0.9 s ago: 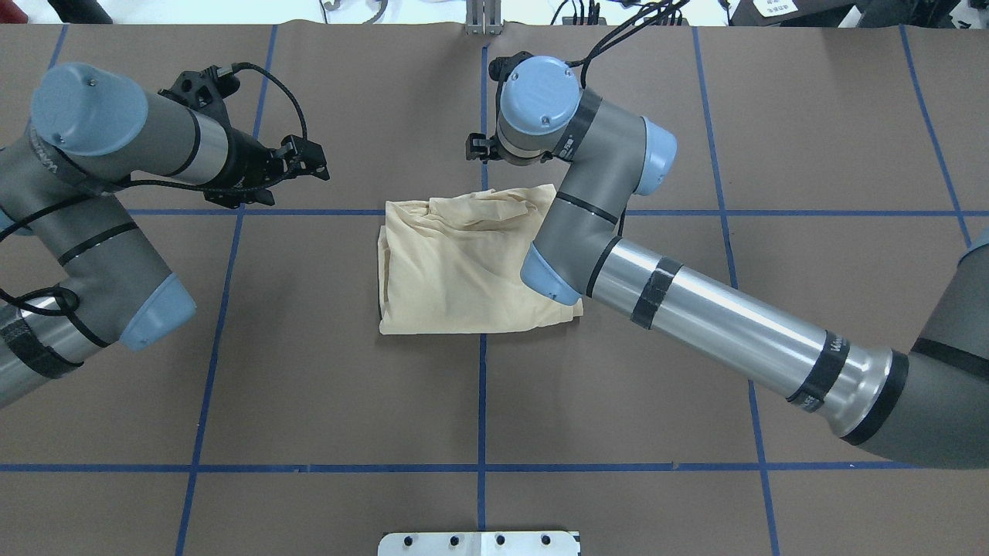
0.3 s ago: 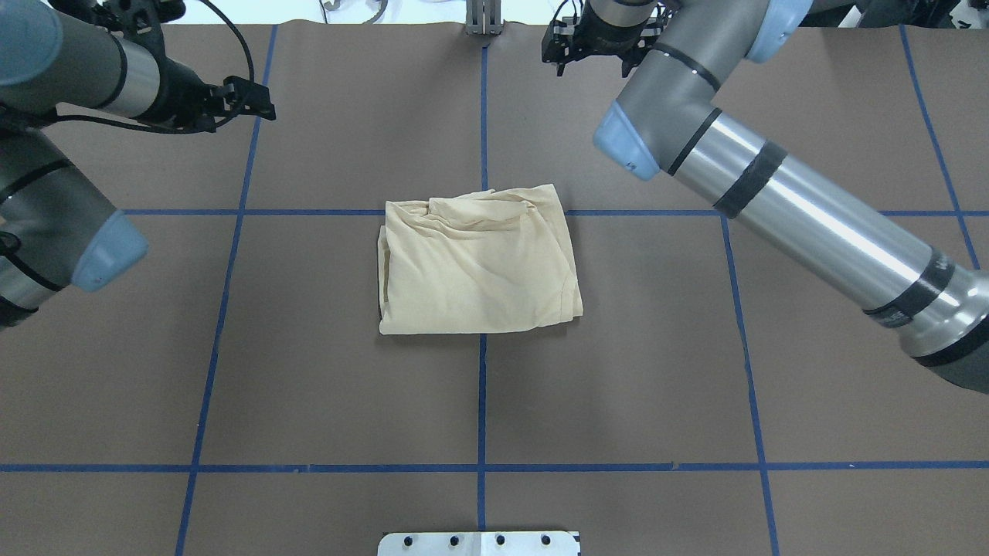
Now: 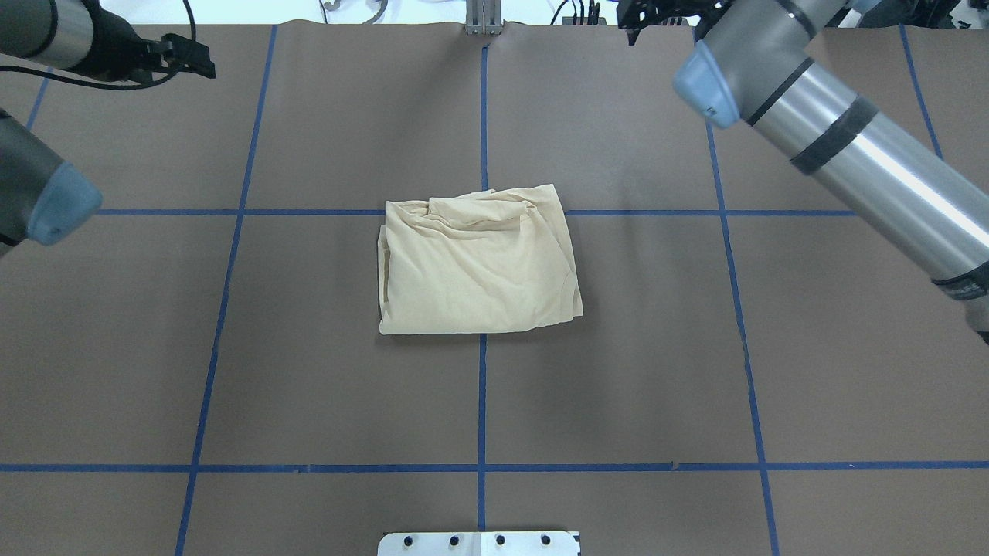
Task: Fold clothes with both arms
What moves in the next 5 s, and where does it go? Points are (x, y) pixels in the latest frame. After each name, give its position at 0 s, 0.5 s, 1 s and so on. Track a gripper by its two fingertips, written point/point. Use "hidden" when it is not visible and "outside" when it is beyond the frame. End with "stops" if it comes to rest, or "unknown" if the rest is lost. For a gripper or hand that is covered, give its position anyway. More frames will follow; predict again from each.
robot's left gripper: (150, 76)/(208, 72) (22, 5)/(88, 23) outside/(13, 55) outside outside outside outside outside outside outside outside
robot's right gripper: (636, 41)/(697, 38) (819, 18)/(879, 10) (927, 92)/(987, 83) outside outside outside (987, 214)/outside outside stops

